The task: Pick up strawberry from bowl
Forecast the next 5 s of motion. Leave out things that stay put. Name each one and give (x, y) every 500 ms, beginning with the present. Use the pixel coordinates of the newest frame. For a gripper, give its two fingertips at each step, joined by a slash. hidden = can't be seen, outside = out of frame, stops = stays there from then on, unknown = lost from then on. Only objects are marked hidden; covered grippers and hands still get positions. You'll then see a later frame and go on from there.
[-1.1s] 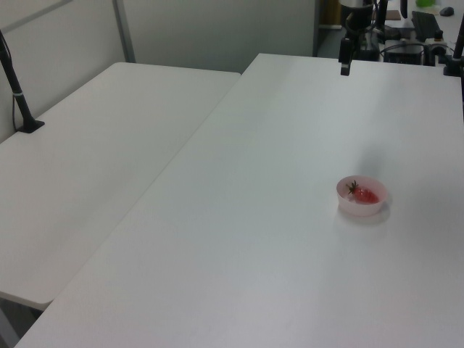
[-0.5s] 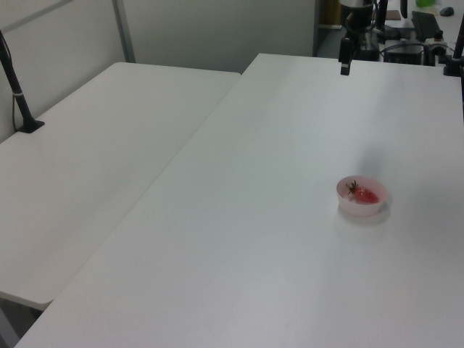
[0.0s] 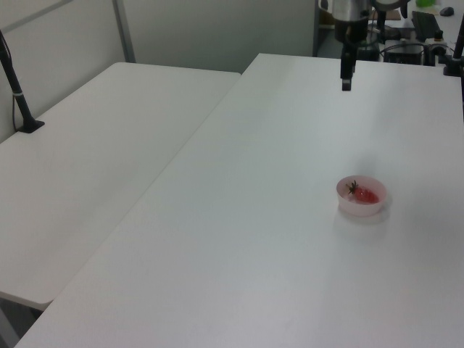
red strawberry: (364, 195) (364, 195) (364, 196) (365, 196) (365, 196) (365, 196) (365, 196) (366, 198) (371, 195) stops
gripper: (351, 74)/(347, 91) (361, 126)/(369, 145) (357, 167)/(368, 187) (347, 184)/(355, 204) (351, 160)/(360, 179) (357, 167)/(368, 186) (354, 183)/(365, 201) (355, 188)/(366, 206) (359, 198)/(363, 205) (358, 197)/(362, 204) (365, 170)/(378, 187)

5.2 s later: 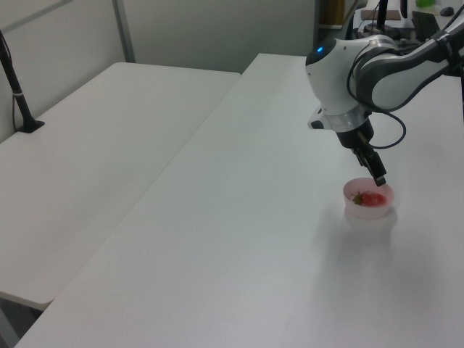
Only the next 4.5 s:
red strawberry: (370, 199) (370, 199) (370, 199) (371, 199) (370, 199) (367, 175) (362, 135) (345, 129) (332, 144) (331, 148)
gripper: (365, 165)/(381, 184) (368, 176)/(382, 193) (367, 187)/(381, 204) (372, 193)/(385, 206) (375, 196)/(383, 204) (373, 174)/(380, 182) (370, 130)/(375, 136) (351, 127)/(354, 133) (337, 145)/(339, 153) (329, 111)/(331, 127)

